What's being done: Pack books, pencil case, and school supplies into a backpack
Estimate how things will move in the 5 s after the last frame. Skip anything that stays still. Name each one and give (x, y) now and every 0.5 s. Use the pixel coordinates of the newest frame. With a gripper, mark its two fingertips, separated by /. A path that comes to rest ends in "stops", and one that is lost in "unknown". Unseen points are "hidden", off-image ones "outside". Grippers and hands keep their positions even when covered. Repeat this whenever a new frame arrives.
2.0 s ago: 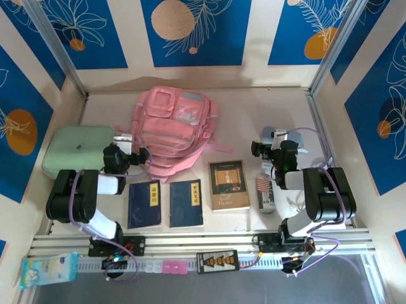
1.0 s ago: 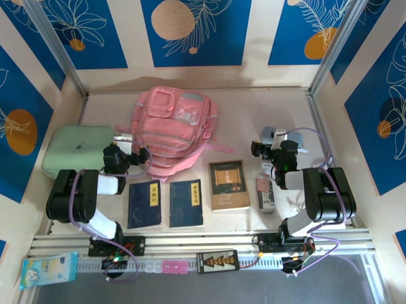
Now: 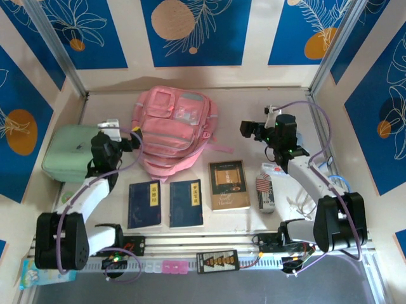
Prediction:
pink backpack: (174, 130) (174, 130) (176, 128) (178, 125) (193, 122) (195, 119) (195, 119) (192, 118) (188, 118) stops
robot's left gripper: (113, 129)/(136, 127) (137, 141)/(155, 134) (150, 157)/(167, 148) (155, 148)/(172, 139) (161, 135)/(178, 126) (160, 126)/(176, 119) (163, 137)/(181, 133) (190, 148)/(201, 149) (198, 142)/(202, 142) (199, 142)/(206, 142) (198, 139)/(204, 138)
robot's right gripper: (251, 118)/(271, 121) (218, 108)/(232, 117) (215, 113)/(224, 120) (218, 119)/(220, 120) (232, 133)/(233, 134) (225, 139)/(229, 144) (223, 140)/(224, 140) (214, 130)/(215, 130) (211, 129)/(212, 130) (210, 126)/(210, 126) (209, 125)/(209, 125)

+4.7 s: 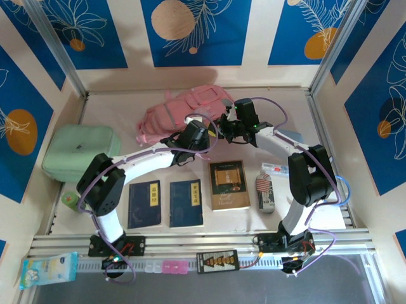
pink backpack: (187, 118) (187, 118) (187, 119) (187, 121) (187, 122) (187, 122) (189, 123) (189, 122) (189, 130) stops
robot's left gripper: (198, 140)/(205, 139) (199, 138)/(203, 137) (196, 140)/(196, 140) (169, 155)/(169, 155) (168, 156)/(173, 155) (168, 155)/(171, 154) (167, 157)/(167, 157) (178, 154)/(178, 154) (203, 162)/(204, 162) (209, 162)/(209, 162) (209, 162)/(210, 162)
robot's right gripper: (209, 125)/(209, 125) (209, 125)/(209, 125) (210, 126)/(210, 126) (215, 132)/(215, 133) (215, 132)/(215, 132) (215, 132)/(215, 132) (226, 129)/(226, 129) (227, 123)/(227, 123) (244, 116)/(251, 124) (230, 137)/(238, 149) (216, 141)/(224, 151)

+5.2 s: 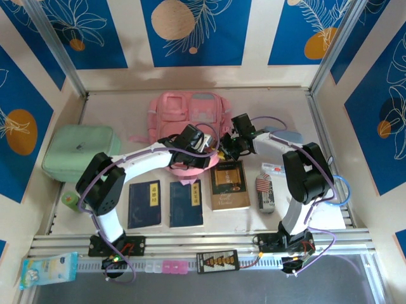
pink backpack: (190, 131) (191, 130) (196, 126) (202, 123) (205, 122) (204, 121) (204, 121) (204, 121) (201, 120) (195, 119) (189, 117)
robot's left gripper: (208, 162)/(208, 162) (195, 162)/(195, 162) (186, 158)/(186, 158) (214, 156)/(214, 156) (219, 156)/(219, 156) (217, 159)/(217, 159) (202, 160)/(202, 160) (181, 151)/(181, 151) (169, 141)/(171, 141) (144, 140)/(161, 139) (166, 141)/(184, 138)
robot's right gripper: (217, 146)/(221, 151) (226, 146)/(227, 147) (234, 137)/(236, 139) (247, 130)/(256, 141) (232, 142)/(242, 157) (228, 145)/(234, 154) (232, 148)/(236, 153) (234, 148)/(237, 152) (231, 145)/(234, 149) (200, 141)/(204, 145) (216, 135)/(230, 141)

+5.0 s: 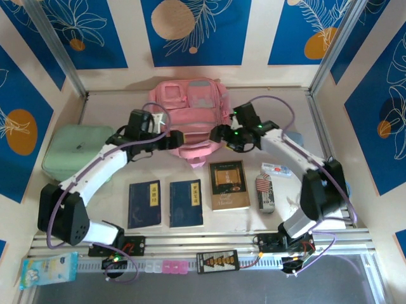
brown and black book: (229, 186) (229, 186) (230, 185) (230, 185) (231, 185) (236, 183) (236, 181) (233, 180) (227, 165) (207, 121) (207, 111)
robot's left gripper: (165, 141)/(183, 138) (205, 171)/(224, 169) (207, 173)/(220, 171) (210, 174)/(222, 173) (213, 175)/(224, 173) (223, 167)/(231, 166) (226, 165)/(233, 165) (222, 171)/(227, 170) (220, 155)/(221, 154) (192, 114)/(193, 113) (191, 105)/(192, 103)
robot's right gripper: (215, 135)/(229, 141) (242, 164)/(252, 168) (246, 170)/(252, 172) (245, 170)/(251, 173) (247, 170)/(251, 172) (250, 169)/(254, 171) (251, 169)/(254, 171) (251, 169)/(253, 170) (250, 147)/(261, 157) (235, 128)/(241, 141) (223, 121)/(222, 137)

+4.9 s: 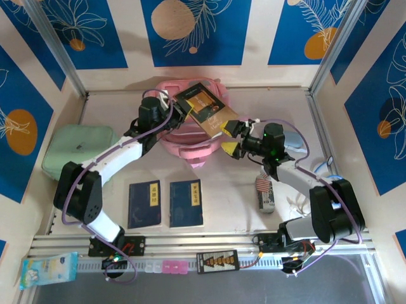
pink backpack: (189, 117) (189, 117) (189, 117) (189, 117) (189, 117) (189, 117) (189, 117) (189, 117) (192, 119) (197, 122) (201, 125)
brown and black book: (207, 110) (208, 112) (208, 114) (210, 116) (225, 122) (240, 127) (251, 131) (254, 132) (258, 132) (263, 132) (268, 132)
robot's left gripper: (192, 106)/(192, 105) (193, 105)/(193, 103) (193, 110)/(193, 108) (191, 114)/(191, 112) (182, 128)/(192, 118) (172, 124)/(192, 131) (181, 127)/(190, 138) (186, 128)/(191, 134) (193, 126)/(193, 126) (196, 110)/(196, 110) (197, 109)/(197, 109)
robot's right gripper: (224, 122)/(225, 138) (222, 115)/(219, 128) (226, 110)/(222, 120) (226, 116)/(224, 121) (239, 119)/(239, 121) (262, 129)/(262, 132) (264, 135)/(264, 137) (267, 136)/(267, 138) (278, 138)/(279, 140) (274, 142)/(275, 145) (283, 140)/(285, 142)

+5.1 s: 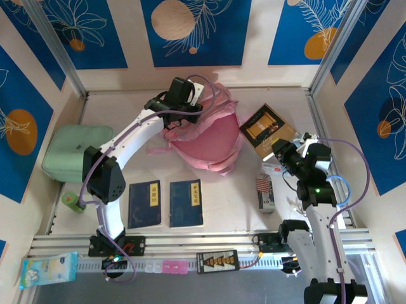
brown and black book: (269, 132) (243, 124) (217, 115) hidden hidden hidden hidden hidden hidden hidden hidden
blue book with yellow label: (186, 203) (186, 203) (186, 203) (186, 203) (186, 203) (186, 203) (186, 203) (186, 203) (188, 202) (203, 191) (206, 188)
robot's left gripper: (197, 109)/(197, 109) (201, 106)/(202, 106) (204, 105)/(204, 105) (204, 105)/(204, 105) (203, 105)/(203, 106) (202, 110)/(202, 110) (191, 128)/(205, 130) (150, 150)/(172, 146) (141, 147)/(163, 141) (152, 154)/(172, 148) (179, 181)/(194, 178)
robot's right gripper: (281, 138)/(282, 140) (251, 137)/(252, 139) (233, 114)/(234, 116) (219, 118)/(220, 120) (211, 116)/(214, 125) (236, 117)/(238, 130) (251, 130)/(259, 144) (202, 170)/(218, 169) (199, 185)/(213, 180) (219, 173)/(232, 169) (222, 177)/(231, 178)

